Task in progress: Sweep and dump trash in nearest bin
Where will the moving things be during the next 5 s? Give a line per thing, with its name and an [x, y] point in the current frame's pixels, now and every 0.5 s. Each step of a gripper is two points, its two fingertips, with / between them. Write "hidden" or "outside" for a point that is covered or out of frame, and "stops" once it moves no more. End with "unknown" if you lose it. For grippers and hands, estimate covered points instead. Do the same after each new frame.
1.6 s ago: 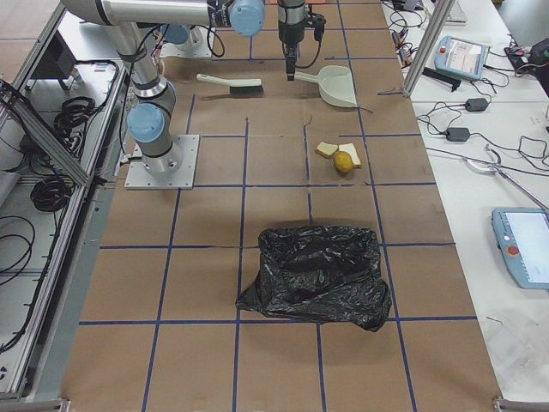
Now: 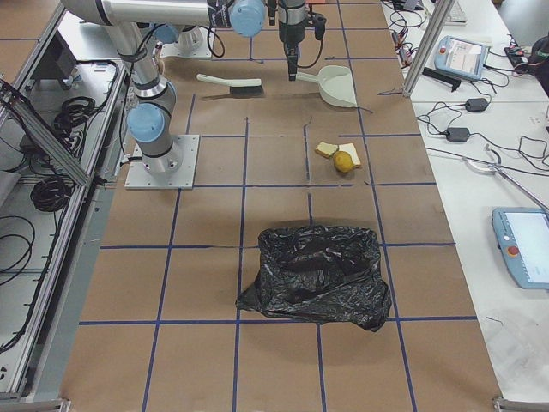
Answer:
robot's left gripper: [264, 21]/[263, 32] [246, 37]/[244, 48] [232, 52]/[230, 64] [225, 61]/[223, 73] [218, 65]/[218, 77] [220, 70]/[217, 82] [219, 71]/[215, 84] [217, 72]/[213, 84] [215, 74]/[213, 86] [214, 76]/[212, 87] [214, 80]/[213, 86]

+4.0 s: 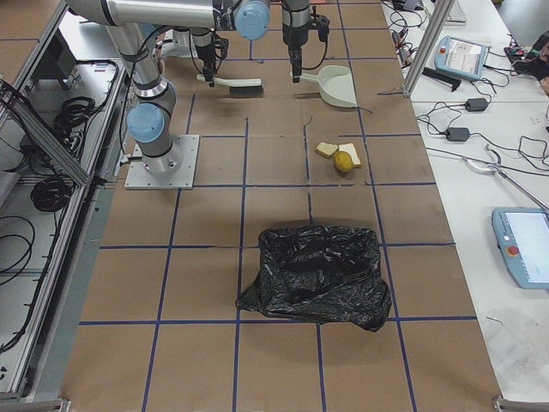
hand brush with black bristles: [232, 84] [232, 84] [233, 84] [234, 83] [236, 81] [253, 58] [268, 39] [279, 28] hidden hidden hidden
robot's left gripper: [215, 74]/[213, 86] [214, 76]/[212, 87] [214, 79]/[213, 86] [215, 80]/[214, 84] [219, 73]/[219, 77] [233, 55]/[234, 59] [255, 34]/[255, 37] [271, 17]/[271, 20] [278, 9]/[278, 12] stops
robot's right gripper: [295, 65]/[296, 82] [295, 65]/[296, 82] [295, 65]/[296, 82] [296, 65]/[297, 82] [298, 66]/[299, 83] [298, 66]/[299, 83] [298, 66]/[299, 83] [298, 66]/[299, 83] [303, 64]/[305, 81] [314, 51]/[318, 67] [312, 49]/[314, 63]

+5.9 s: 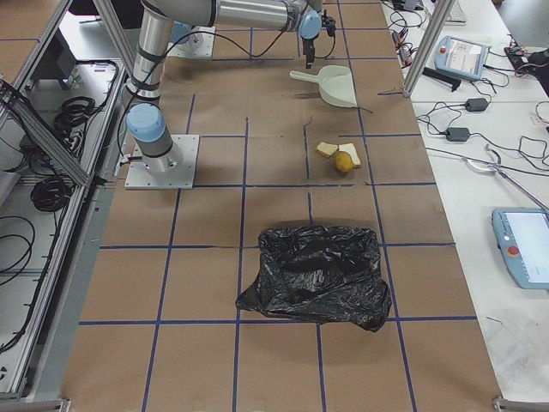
pale green dustpan: [333, 85] [333, 85] [333, 85] [333, 85] [333, 84] [333, 83] [335, 76] [336, 68] [340, 71] [342, 89] [343, 112]
robot's right gripper: [306, 58]/[308, 71] [306, 67]/[308, 80] [306, 71]/[306, 84] [306, 72]/[306, 85] [306, 76]/[307, 84] [308, 77]/[308, 82] [310, 69]/[311, 73] [309, 59]/[309, 64] [312, 61]/[313, 66] [315, 81]/[320, 87] [320, 117]/[328, 121]

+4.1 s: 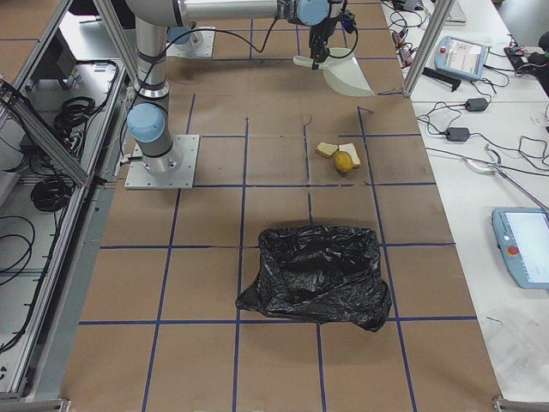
hand brush with black bristles: hidden hidden hidden [291, 18] [296, 41] [301, 64] [306, 87] [310, 106] [315, 126] [314, 139] [313, 152]
pale green dustpan: [341, 71] [342, 94] [343, 117] [344, 140] [345, 158] [346, 177] [347, 195] [345, 195] stops
small yellow bread chunk: [326, 149] [326, 149] [326, 149] [326, 149] hidden hidden hidden hidden [326, 149] [325, 156] [325, 165]
robot's left gripper: [275, 6]/[275, 9] [275, 6]/[275, 9] [275, 8]/[275, 11] [273, 14]/[274, 17] [273, 33]/[273, 36] [280, 62]/[279, 66] [289, 90]/[289, 94] [295, 108]/[294, 113] [297, 116]/[297, 121] [298, 126]/[298, 131] [295, 140]/[295, 144]
robot's right gripper: [312, 63]/[314, 68] [316, 87]/[321, 93] [322, 126]/[330, 130] [339, 169]/[350, 171] [348, 195]/[358, 195] [354, 209]/[364, 208] [358, 213]/[368, 213] [355, 216]/[364, 215] [349, 211]/[358, 210] stops

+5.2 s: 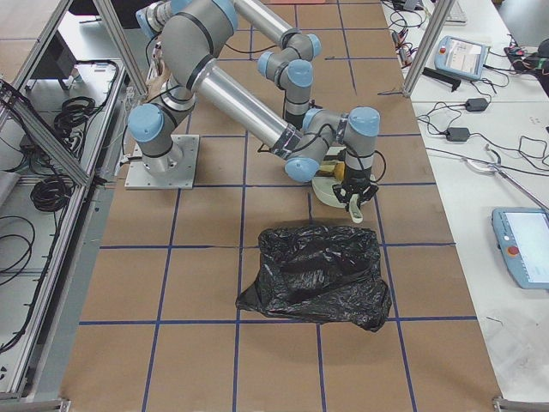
hand brush with black bristles: [312, 158] [311, 164] [308, 163] [307, 161] [317, 156] [328, 151] [333, 150] [329, 158] [325, 165] [324, 165] [322, 157]
round yellow-orange food item: [343, 171] hidden hidden hidden hidden hidden hidden hidden [336, 181] [333, 179] [330, 178]
small yellow bread chunk: [324, 169] [326, 180] stops
robot's left gripper: [293, 146]/[293, 151] [290, 161]/[290, 165] [284, 167]/[284, 170] [284, 157]/[284, 161] [294, 140]/[295, 145] [303, 143]/[304, 147] [304, 145]/[305, 150] [299, 156]/[300, 160] [296, 164]/[297, 167] [295, 160]/[296, 164] [292, 144]/[294, 149]

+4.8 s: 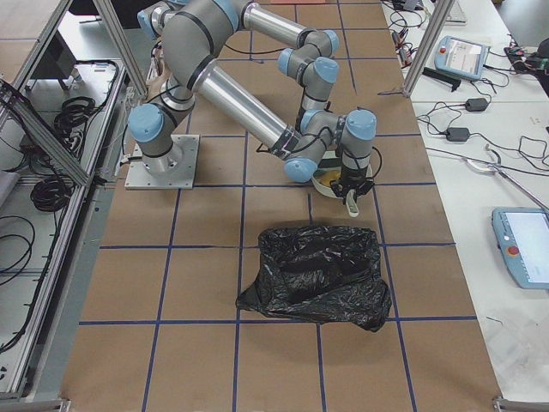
hand brush with black bristles: [322, 157] hidden hidden hidden [265, 82] hidden hidden hidden hidden hidden hidden
pale green dustpan: [342, 183] [342, 183] [342, 177] [341, 170] [340, 162] [337, 151] [334, 141] [327, 147] [318, 159] [315, 182] [312, 205]
round yellow-orange food item: [330, 178] [330, 178] [329, 172] [329, 164] [328, 157] [326, 147] [325, 137] [319, 143] [312, 154] [306, 179] [300, 204]
small yellow bread chunk: [328, 182] [327, 182] [326, 176] [325, 168] [323, 159] [318, 148] [314, 137] [306, 142] [297, 154] [292, 177] [288, 200]
robot's left gripper: [294, 151]/[295, 155] [287, 130]/[288, 135] [274, 104]/[275, 109] [257, 87]/[258, 92] [239, 76]/[239, 80] [233, 75]/[232, 78] [224, 78]/[223, 82] [212, 78]/[212, 82] stops
robot's right gripper: [344, 203]/[353, 202] [344, 202]/[353, 202] [344, 199]/[353, 198] [342, 192]/[351, 192] [339, 184]/[348, 184] [337, 174]/[346, 174] [333, 162]/[342, 162] [326, 162]/[337, 162] [317, 180]/[328, 180] [307, 203]/[318, 203] [300, 230]/[312, 231]

